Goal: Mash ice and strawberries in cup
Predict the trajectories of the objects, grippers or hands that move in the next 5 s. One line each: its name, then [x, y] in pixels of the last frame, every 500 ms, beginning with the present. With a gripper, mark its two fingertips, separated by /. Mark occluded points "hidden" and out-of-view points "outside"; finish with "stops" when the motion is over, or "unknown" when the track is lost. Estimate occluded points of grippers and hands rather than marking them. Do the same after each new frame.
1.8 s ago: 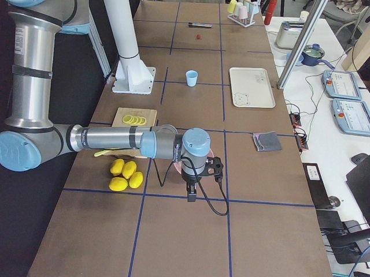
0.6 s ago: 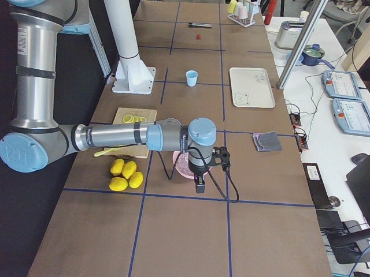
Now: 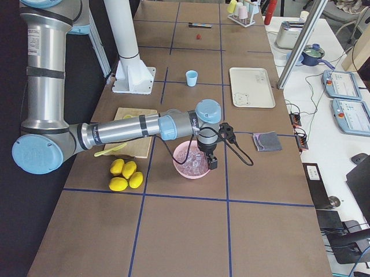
clear ice cube: [200, 157] [200, 157] [200, 157] [200, 157] [200, 157] [200, 157] [203, 149] [207, 136] [205, 106] [200, 84] [190, 73]
robot's right gripper: [202, 151]/[210, 167] [199, 144]/[210, 157] [195, 144]/[206, 155] [192, 149]/[202, 160] [191, 153]/[200, 163] [195, 156]/[198, 160] [199, 153]/[202, 156] [204, 134]/[206, 137] [206, 102]/[206, 105] [200, 78]/[200, 80] [190, 70]/[189, 72]

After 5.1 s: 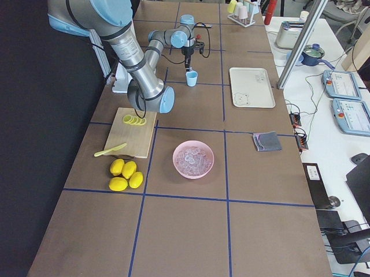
robot's right gripper: [188, 70]/[188, 72] [187, 69]/[187, 73] [191, 64]/[190, 73] [200, 72]/[201, 82] [205, 96]/[209, 107] [204, 127]/[203, 141] [197, 147]/[191, 161] [190, 152]/[184, 163] stops

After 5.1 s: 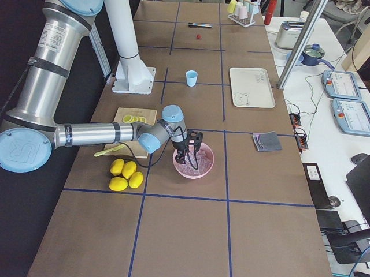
clear ice cube: [184, 161] [184, 161] [184, 161] [184, 160] [188, 151] [199, 123] [204, 95] [200, 75] [195, 71] [191, 69] hidden
robot's right gripper: [188, 153]/[184, 163] [188, 154]/[185, 163] [188, 154]/[186, 163] [189, 156]/[188, 161] [192, 148]/[191, 153] [200, 125]/[200, 130] [205, 90]/[205, 94] [199, 69]/[199, 72] [192, 66]/[192, 68] [192, 67]/[192, 70] [194, 63]/[194, 70]

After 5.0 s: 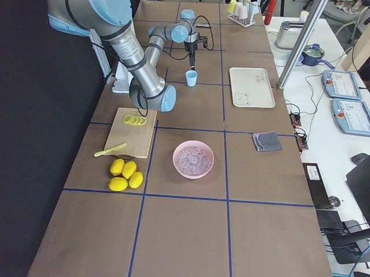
clear ice cube: [195, 163] [195, 163] [195, 163] [195, 163] [195, 163] [195, 163] [195, 163] [195, 163] [195, 163] [196, 157] [198, 151]
robot's right gripper: [194, 63]/[194, 70] [206, 69]/[208, 78] [215, 91]/[220, 101] [207, 123]/[215, 136] [198, 144]/[206, 158] [196, 147]/[200, 160] [195, 149]/[196, 162] [194, 152]/[193, 163] [194, 154]/[194, 163] [193, 157]/[193, 164] [194, 154]/[194, 158]

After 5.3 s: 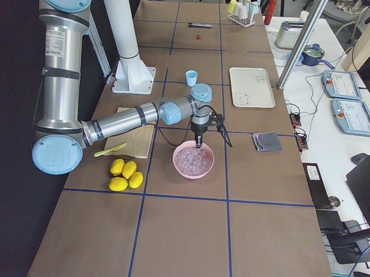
clear ice cube: [198, 147] [206, 115] [207, 88] [201, 75] hidden hidden hidden hidden hidden hidden hidden
robot's left gripper: outside/[200, 2] outside/[200, 1] outside/[201, 1] outside/[201, 1] outside/[200, 1] outside/[200, 1] outside/[200, 1] outside/[200, 1] outside/[201, 2] outside/[204, 2] outside/[208, 2]
robot's right gripper: [198, 145]/[198, 148] [210, 111]/[210, 115] [207, 85]/[208, 88] [198, 71]/[198, 73] [190, 69]/[190, 71] [188, 71]/[189, 73] [189, 68]/[189, 74] [207, 67]/[207, 76] [227, 89]/[230, 100] [226, 129]/[233, 144] [197, 174]/[201, 195]

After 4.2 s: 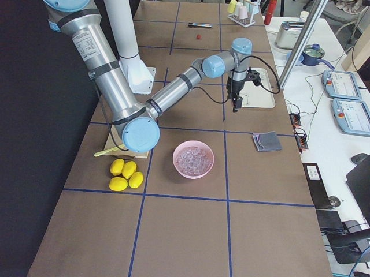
robot's left gripper: outside/[202, 2] outside/[206, 2] outside/[209, 1] outside/[210, 3] [209, 12]/[206, 17] [202, 23]/[199, 28] [198, 27]/[195, 32] [200, 31]/[197, 37] [199, 35]/[198, 39] [199, 36]/[198, 38] [203, 35]/[202, 37]
robot's right gripper: [229, 101]/[235, 113] [218, 146]/[225, 163] [187, 183]/[190, 205] [183, 189]/[183, 211] stops

